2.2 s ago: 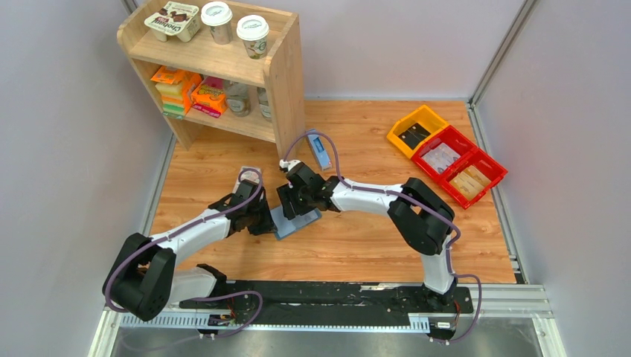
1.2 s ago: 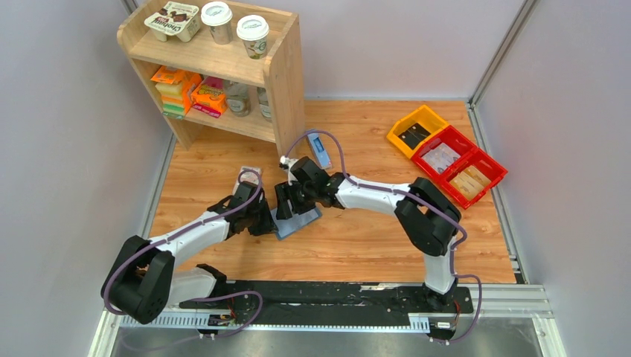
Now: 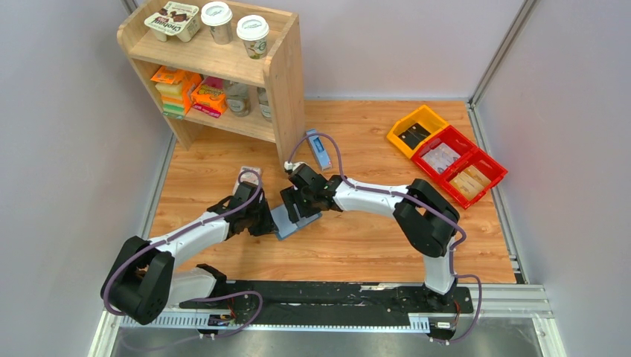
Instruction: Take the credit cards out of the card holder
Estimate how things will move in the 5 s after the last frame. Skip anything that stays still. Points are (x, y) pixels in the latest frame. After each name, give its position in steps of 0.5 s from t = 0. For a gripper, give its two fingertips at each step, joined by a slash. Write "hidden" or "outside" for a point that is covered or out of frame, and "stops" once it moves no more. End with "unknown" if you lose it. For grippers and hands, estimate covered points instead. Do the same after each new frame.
robot's left gripper: (276, 230)/(277, 230) (276, 230)/(278, 230) (274, 230)/(275, 230) (265, 219)/(267, 217) (283, 204)/(287, 201) (287, 212)/(294, 208) (286, 217)/(292, 212) (287, 214)/(289, 212) stops
robot's right gripper: (291, 219)/(309, 210) (282, 223)/(299, 215) (271, 224)/(286, 218) (279, 224)/(286, 223) (295, 200)/(304, 198) (306, 210)/(311, 209) (306, 212)/(308, 212) (304, 213)/(306, 212) stops

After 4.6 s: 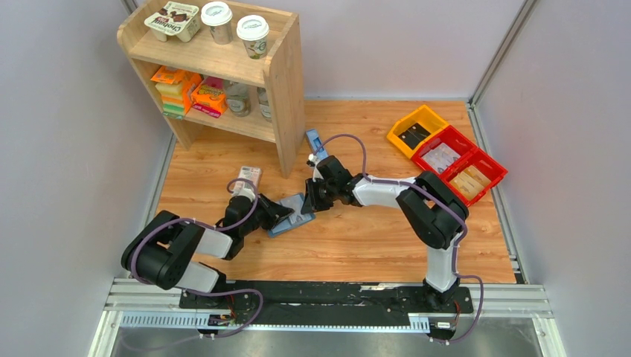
robot's right gripper: (302, 213)/(304, 212) (301, 212)/(303, 212) (302, 211)/(306, 211) (304, 206)/(313, 206) (310, 204)/(312, 204) (318, 211)/(318, 211) (319, 206)/(326, 207) (305, 197)/(306, 197) (305, 205)/(305, 205) stops

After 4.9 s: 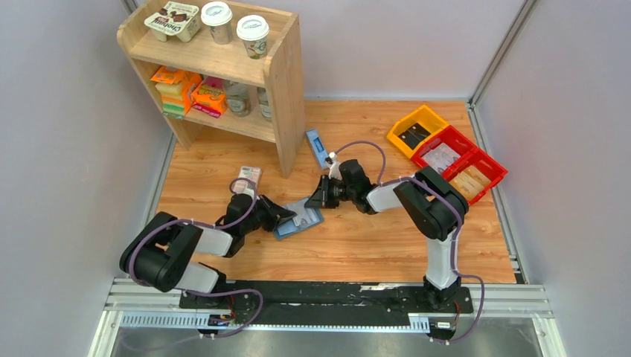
white credit card: (300, 215) (295, 217) (279, 222) (275, 197) (279, 173) (284, 157) (286, 153) (318, 148) (396, 146) (438, 155) (440, 156)
robot's left gripper: (295, 213)/(295, 213) (290, 216)/(290, 216) (274, 222)/(274, 222) (270, 199)/(270, 199) (274, 173)/(274, 173) (280, 159)/(280, 159) (283, 156)/(283, 156) (277, 169)/(280, 165) (255, 177)/(275, 177) (250, 190)/(274, 192) (250, 191)/(276, 194)
robot's right gripper: (306, 205)/(306, 205) (306, 205)/(307, 205) (306, 204)/(307, 204) (306, 196)/(315, 197) (304, 176)/(314, 179) (292, 166)/(298, 169) (291, 161)/(291, 161) (316, 155)/(316, 155) (409, 148)/(409, 148) (444, 160)/(444, 160) (439, 150)/(440, 150)

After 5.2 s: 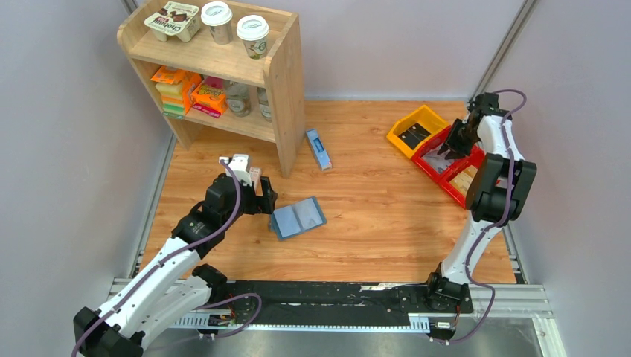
robot's left gripper: (250, 191)/(276, 194) (258, 200)/(283, 202) (271, 212)/(291, 213) (276, 220)/(291, 220) (278, 224)/(291, 224) (282, 227)/(289, 227) stops
robot's right gripper: (441, 153)/(447, 157) (415, 137)/(435, 142) (318, 189)/(334, 187) (302, 205)/(316, 201) (301, 210)/(314, 207) (302, 210)/(315, 207) (301, 212)/(312, 208) (303, 211)/(314, 208) (302, 213)/(311, 210) (296, 215)/(308, 211) (290, 216)/(303, 212)

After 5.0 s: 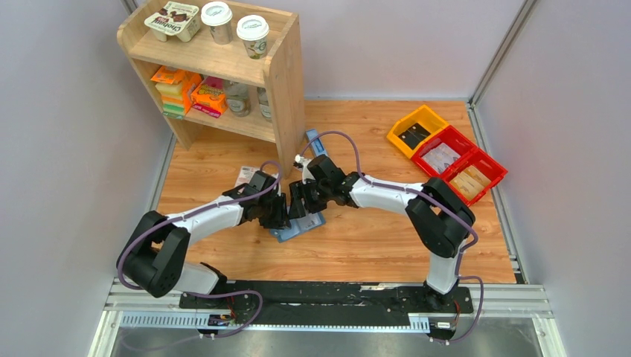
white credit card: (309, 215) (309, 217) (309, 217) (307, 217) (305, 216) (303, 217) (301, 218) (299, 218) stops
robot's left gripper: (284, 227)/(290, 226) (264, 217)/(276, 215) (254, 213)/(266, 209) (269, 209)/(280, 204) (288, 208)/(297, 202) (292, 218)/(300, 212) (291, 219)/(297, 213) (292, 214)/(294, 211) (293, 213)/(295, 211) (296, 211)/(298, 209) (292, 210)/(293, 209)
robot's right gripper: (289, 217)/(302, 212) (281, 221)/(292, 218) (277, 225)/(287, 222) (287, 204)/(298, 200) (306, 205)/(311, 204) (306, 210)/(310, 209) (303, 210)/(307, 209) stops

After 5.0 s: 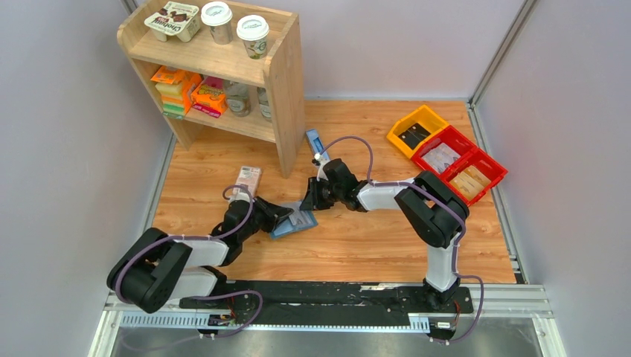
white credit card: (296, 216) (289, 218) (278, 218) (266, 197) (271, 173) (270, 170) (290, 170) (356, 162) (387, 161) (418, 159) (440, 158)
robot's left gripper: (292, 210)/(292, 209) (285, 214)/(285, 214) (274, 214)/(274, 214) (262, 196)/(262, 196) (265, 172)/(265, 172) (267, 169)/(267, 169) (268, 180)/(268, 174) (243, 178)/(265, 174) (220, 185)/(250, 189) (211, 185)/(242, 189) (213, 186)/(243, 190)
robot's right gripper: (301, 208)/(304, 208) (301, 208)/(304, 208) (299, 208)/(304, 207) (293, 193)/(308, 193) (280, 185)/(288, 187) (274, 173)/(275, 173) (291, 174)/(291, 174) (369, 164)/(369, 164) (434, 153)/(434, 153) (433, 152)/(433, 152) (446, 145)/(456, 150)

